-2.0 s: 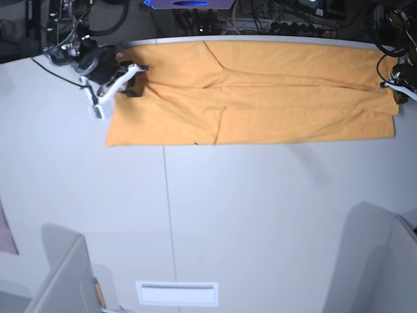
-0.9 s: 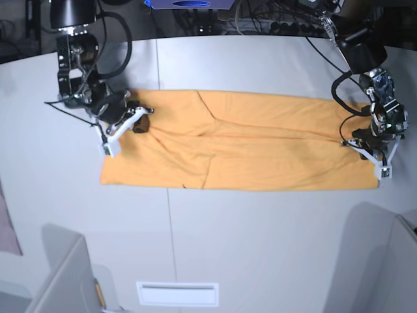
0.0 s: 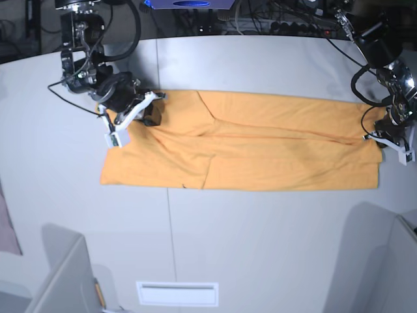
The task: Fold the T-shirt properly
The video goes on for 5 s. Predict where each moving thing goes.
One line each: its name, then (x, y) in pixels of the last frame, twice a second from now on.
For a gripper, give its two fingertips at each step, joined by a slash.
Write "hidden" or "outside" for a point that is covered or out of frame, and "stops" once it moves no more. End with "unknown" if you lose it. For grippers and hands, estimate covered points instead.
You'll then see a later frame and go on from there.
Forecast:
orange T-shirt: (240, 142) (240, 142) (240, 142) (240, 142) (240, 142) (247, 142) (259, 142) (253, 141) (240, 141) (233, 141) (231, 141)
robot's left gripper: (378, 145)/(377, 145) (399, 149)/(399, 149) (408, 140)/(383, 150) (388, 145)/(365, 155) (383, 148)/(365, 156) (371, 149)/(369, 150) (389, 159)/(387, 159) (356, 153)/(353, 153) (304, 151)/(302, 150) (274, 152)/(271, 151) (265, 154)/(263, 153)
robot's right gripper: (157, 127)/(156, 127) (157, 125)/(157, 125) (157, 125)/(157, 125) (157, 125)/(157, 125) (156, 125)/(156, 125) (156, 122)/(156, 122) (160, 125)/(160, 125) (164, 129)/(164, 129) stops

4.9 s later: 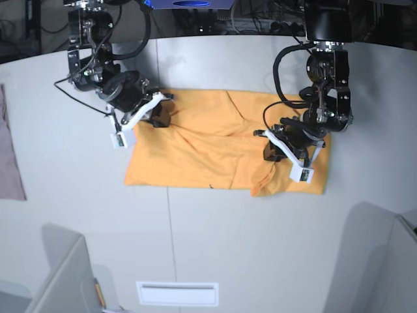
orange T-shirt: (231, 141) (231, 141) (231, 141) (224, 139) (219, 136) (217, 135) (217, 135) (217, 135) (216, 135) (223, 135) (243, 136)
robot's left gripper: (267, 156)/(265, 155) (265, 153)/(262, 153) (264, 153)/(261, 152) (249, 141)/(228, 136) (253, 139)/(232, 133) (297, 124)/(297, 124) (351, 135)/(351, 135) (385, 123)/(385, 123) (364, 129)/(363, 129) (319, 139)/(319, 139) (306, 140)/(306, 140)
robot's right gripper: (165, 129)/(164, 129) (164, 129)/(164, 129) (164, 129)/(164, 129) (165, 129)/(164, 129) (151, 131)/(151, 131) (131, 160)/(111, 147) (135, 153)/(118, 139) (153, 148)/(141, 140) (143, 146)/(142, 146) (152, 160)/(150, 160) (216, 160)/(214, 160)

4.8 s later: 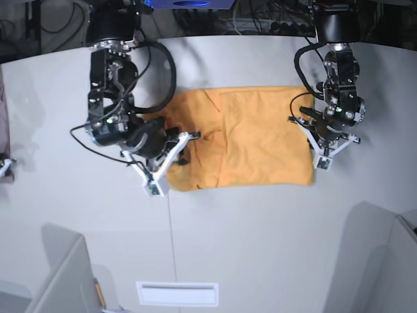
orange T-shirt: (235, 136) (257, 136) (262, 135) stops
robot's left gripper: (306, 140)/(306, 140) (306, 137)/(306, 137) (305, 134)/(305, 134) (326, 127)/(325, 127) (386, 126)/(386, 126) (394, 113)/(394, 113) (416, 102)/(416, 102) (415, 100)/(415, 100) (415, 101)/(415, 101) (413, 105)/(413, 105) (412, 104)/(412, 104)
robot's right gripper: (184, 165)/(183, 165) (248, 163)/(246, 164) (276, 153)/(274, 154) (275, 152)/(268, 154) (306, 132)/(284, 141) (334, 126)/(314, 142) (249, 157)/(249, 157) (241, 138)/(241, 138) (282, 86)/(282, 86) (278, 124)/(264, 133) (279, 126)/(266, 137)

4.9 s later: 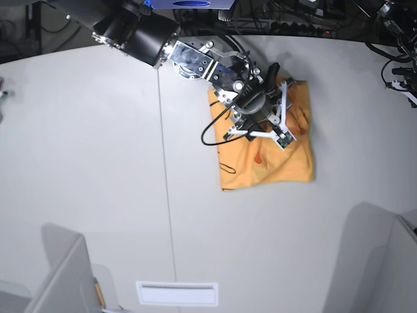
robot's left gripper: (412, 105)/(412, 105) (408, 99)/(408, 99) (408, 100)/(408, 100) (407, 100)/(407, 100) (399, 97)/(399, 97) (399, 100)/(398, 100) (399, 100)/(399, 100) (400, 100)/(400, 100) (401, 102)/(401, 102) (400, 102)/(400, 102) (377, 115)/(377, 115)
robot's right gripper: (281, 122)/(267, 133) (271, 133)/(270, 134) (294, 171)/(293, 172) (315, 169)/(314, 170) (330, 175)/(315, 191) (274, 136)/(274, 136) (279, 92)/(279, 93) (304, 74)/(304, 74) (279, 118)/(279, 118) (310, 92)/(310, 92) (288, 134)/(287, 134)

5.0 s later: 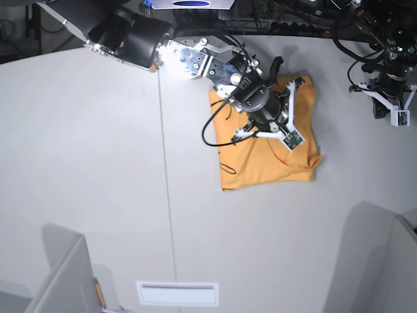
orange T-shirt: (265, 133) (265, 133) (265, 133) (276, 133) (262, 125) (226, 121) (219, 117) (219, 114) stops
robot's left gripper: (377, 115)/(377, 115) (359, 108)/(333, 106) (319, 127)/(293, 129) (303, 130)/(300, 130) (280, 138)/(278, 135) (242, 144)/(241, 140) (226, 137)/(226, 133) (225, 137)/(225, 133) (221, 162)/(223, 134) (248, 201)/(234, 169) (331, 136)/(331, 136)
robot's right gripper: (288, 134)/(287, 134) (252, 157)/(252, 157) (205, 145)/(205, 145) (152, 123)/(152, 123) (97, 96)/(97, 96) (85, 84)/(85, 84) (96, 86)/(96, 86) (96, 85)/(96, 85) (106, 87)/(106, 87) (103, 85)/(103, 85) (86, 65)/(86, 65)

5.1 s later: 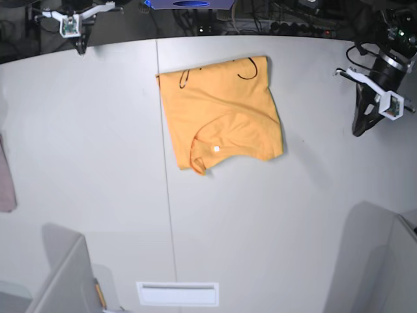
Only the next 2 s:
robot's left gripper: (353, 131)/(353, 131) outside outside outside outside
robot's right gripper: (83, 54)/(83, 54) (82, 10)/(81, 10) (83, 2)/(82, 2) outside outside

